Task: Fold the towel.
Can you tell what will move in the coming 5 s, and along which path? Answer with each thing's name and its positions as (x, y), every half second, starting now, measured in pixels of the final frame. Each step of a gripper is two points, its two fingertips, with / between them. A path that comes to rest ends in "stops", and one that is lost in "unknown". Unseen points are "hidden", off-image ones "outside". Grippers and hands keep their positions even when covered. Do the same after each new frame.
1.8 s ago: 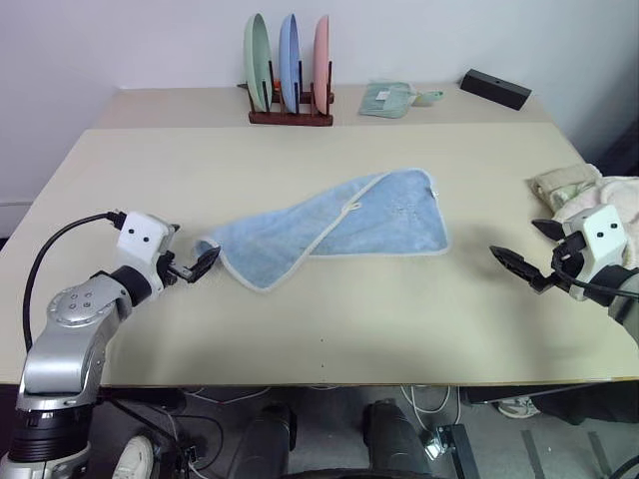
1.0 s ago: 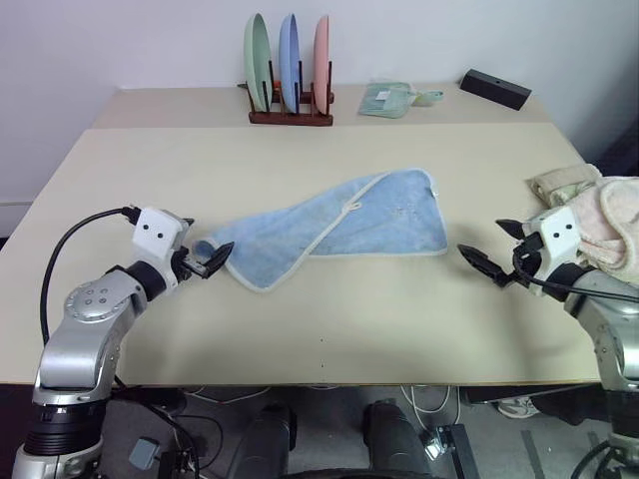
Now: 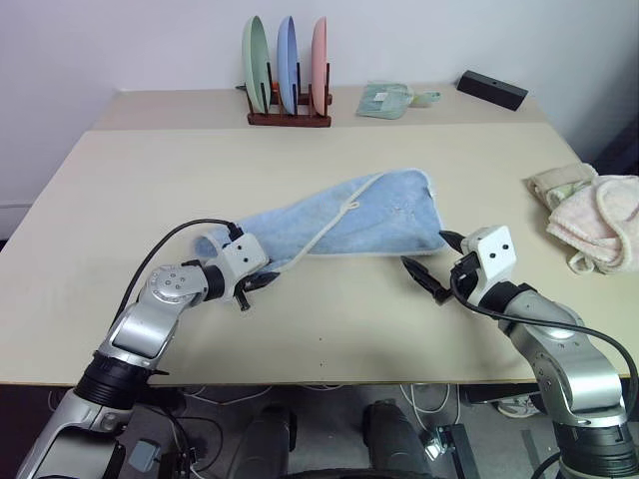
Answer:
light blue towel: (332, 226) (305, 242) (302, 243) (309, 238) (306, 238) (306, 238) (306, 238) (306, 239) (306, 241) (317, 238) (344, 142)
left gripper: (270, 262)/(281, 273) (225, 287)/(231, 293) (212, 272)/(216, 276) (220, 251)/(223, 255) (229, 255)/(232, 259) (233, 250)/(236, 254) (236, 244)/(240, 248) (244, 244)/(248, 248) (255, 249)/(258, 253) (247, 228)/(250, 233) (222, 87)/(225, 92)
right gripper: (438, 232)/(400, 256) (440, 204)/(406, 237) (431, 183)/(407, 224) (417, 173)/(404, 220) (407, 176)/(399, 223) (412, 206)/(408, 236) (418, 236)/(416, 248) (421, 238)/(416, 255) (421, 222)/(411, 257) (430, 209)/(430, 229) (492, 89)/(492, 101)

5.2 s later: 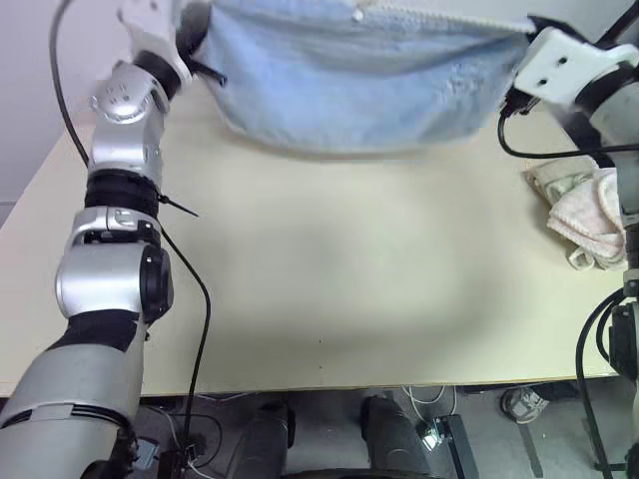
light blue towel: (357, 78) (351, 209) (350, 258) (355, 252) (354, 250) (353, 249) (351, 249) (376, 249) (374, 250) (357, 249) (355, 250)
left gripper: (208, 2)/(212, 7) (228, 212)/(231, 217) (229, 267)/(233, 272) (244, 228)/(248, 232) (263, 220)/(272, 234) (288, 220)/(305, 248) (326, 237)/(348, 279) (325, 249)/(346, 292) (322, 250)/(344, 290) (318, 246)/(342, 284) (309, 254)/(334, 290)
right gripper: (527, 15)/(527, 29) (482, 239)/(480, 245) (489, 281)/(487, 288) (473, 241)/(473, 248) (460, 242)/(460, 249) (446, 261)/(445, 268) (443, 261)/(440, 267) (501, 256)/(494, 265) (478, 252)/(473, 260) (415, 249)/(412, 253) (411, 248)/(410, 253)

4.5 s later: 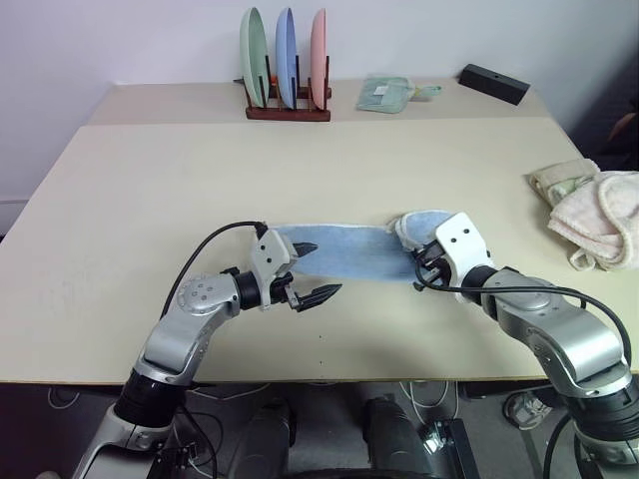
light blue towel: (357, 249) (355, 250) (353, 250) (351, 250) (355, 251) (359, 249) (339, 245) (318, 241) (317, 244) (315, 247) (312, 249)
left gripper: (318, 246)/(342, 284) (309, 254)/(334, 290) (299, 262)/(325, 295) (286, 275)/(315, 304) (302, 266)/(304, 270) (296, 242)/(298, 245) (309, 253)/(312, 257) (323, 265)/(326, 268) (313, 261)/(325, 276) (276, 237)/(280, 242) (298, 237)/(302, 242)
right gripper: (415, 249)/(412, 253) (411, 248)/(410, 253) (406, 248)/(407, 253) (403, 246)/(406, 253) (393, 202)/(365, 238) (372, 229)/(348, 268) (374, 235)/(350, 274) (376, 242)/(352, 280) (380, 248)/(360, 280) (376, 246)/(373, 254) (335, 241)/(334, 244)

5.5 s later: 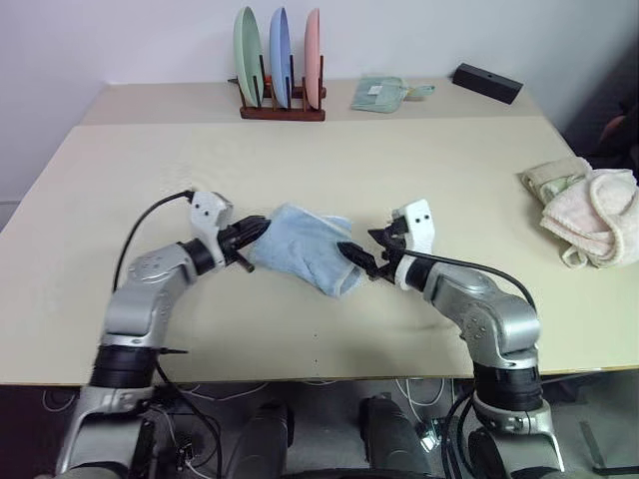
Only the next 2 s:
light blue towel: (307, 249) (302, 249) (382, 246) (463, 244) (526, 242)
left gripper: (268, 217)/(271, 222) (268, 249)/(272, 253) (282, 250)/(286, 255) (295, 252)/(300, 257) (307, 253)/(312, 258)
right gripper: (367, 231)/(336, 243) (315, 242)/(313, 247) (395, 248)/(393, 253) (475, 254)/(473, 259) (536, 257)/(531, 266)

